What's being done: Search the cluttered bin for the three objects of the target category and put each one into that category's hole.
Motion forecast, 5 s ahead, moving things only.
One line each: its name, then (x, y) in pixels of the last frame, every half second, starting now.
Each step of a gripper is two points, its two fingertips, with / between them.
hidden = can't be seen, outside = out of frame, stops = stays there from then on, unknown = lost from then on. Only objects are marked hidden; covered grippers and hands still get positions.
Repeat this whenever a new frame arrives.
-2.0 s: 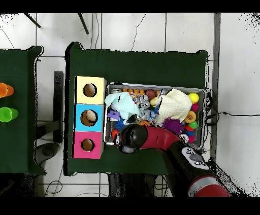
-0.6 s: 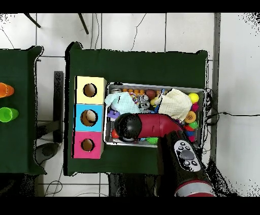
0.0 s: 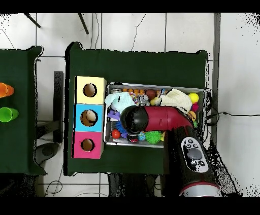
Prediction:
gripper: (136, 115)/(140, 116) (138, 112)/(146, 112) (146, 102)/(154, 102) (153, 93)/(161, 94) (161, 92)/(169, 93) (161, 94)/(169, 94) (159, 96)/(166, 96) (159, 96)/(166, 96) (159, 96)/(166, 96) (159, 96)/(166, 96) (158, 98)/(164, 98)

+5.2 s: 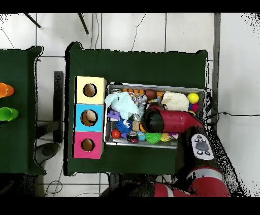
small orange basketball: (145, 127) hidden (128, 129) (128, 129) (129, 130) (131, 133) stops
gripper: (155, 102)/(161, 102) (147, 117)/(147, 117) (141, 128)/(141, 128) (142, 131)/(142, 131) (146, 128)/(146, 128) (145, 121)/(151, 123) (145, 120)/(152, 122) (149, 117)/(156, 119) (153, 114)/(160, 116) (153, 114)/(160, 116) (152, 116)/(159, 118)

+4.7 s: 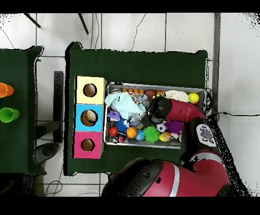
gripper: (153, 114)/(160, 116) (151, 118)/(158, 120) (155, 115)/(162, 117) (156, 110)/(164, 113) (158, 102)/(166, 104) (156, 99)/(163, 101) (155, 100)/(162, 102) (155, 99)/(162, 101) (155, 99)/(162, 100) (155, 99)/(161, 100) (157, 98)/(159, 99)

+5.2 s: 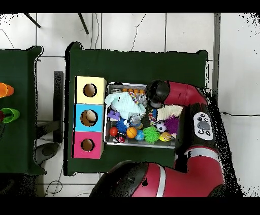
cream cloth: (171, 105) (169, 106) (162, 109) (152, 112) (151, 114) stops
green plastic cup: (9, 115) (9, 115) (14, 117) (15, 118) (15, 118) (15, 118) (15, 117) (15, 115) (14, 116) (9, 118) (1, 119)
gripper: (157, 98)/(159, 99) (155, 104)/(157, 104) (145, 114)/(146, 114) (136, 119)/(137, 120) (134, 120)/(135, 120) (135, 120)/(137, 121) (131, 118)/(139, 120) (128, 119)/(136, 121) (122, 114)/(130, 116) (116, 108)/(124, 110) (116, 110)/(123, 112)

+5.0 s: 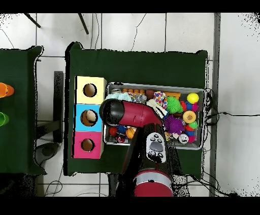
gripper: (116, 110)/(123, 112) (117, 110)/(125, 112) (123, 111)/(131, 113) (126, 109)/(134, 111) (126, 113)/(134, 116) (124, 119)/(131, 121) (118, 123)/(126, 126) (120, 123)/(120, 123) (117, 123)/(117, 123) (113, 122)/(113, 122) (107, 133)/(107, 133)

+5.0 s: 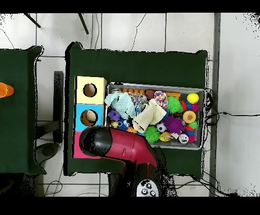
gripper: (106, 133)/(106, 133) (110, 130)/(115, 132) (110, 131)/(118, 134) (113, 130)/(121, 133) (114, 131)/(121, 134) (114, 124)/(122, 127) (114, 116)/(122, 119) (114, 112)/(121, 115) (116, 114)/(123, 117) (121, 117)/(128, 120) (122, 117)/(129, 120)

